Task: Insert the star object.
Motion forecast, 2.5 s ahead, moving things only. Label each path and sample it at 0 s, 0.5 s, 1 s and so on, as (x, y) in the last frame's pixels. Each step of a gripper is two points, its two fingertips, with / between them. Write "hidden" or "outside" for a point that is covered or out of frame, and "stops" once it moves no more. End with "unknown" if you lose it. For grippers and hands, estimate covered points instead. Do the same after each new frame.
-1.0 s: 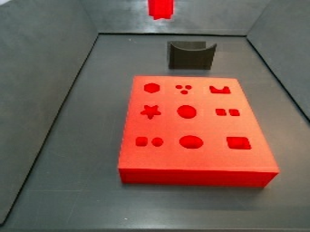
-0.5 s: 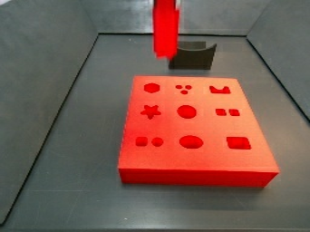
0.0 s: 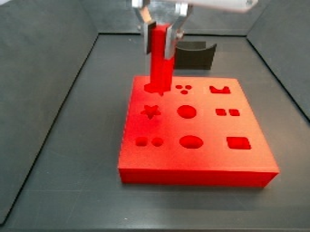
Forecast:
red star peg: (162, 59) (158, 86) (155, 86) (153, 85) (152, 88) (153, 96)
robot gripper: (148, 53)/(169, 59) (143, 81)/(161, 91) (141, 81)/(158, 90) (140, 81)/(156, 90) (140, 84)/(155, 93) (141, 95)/(156, 103)

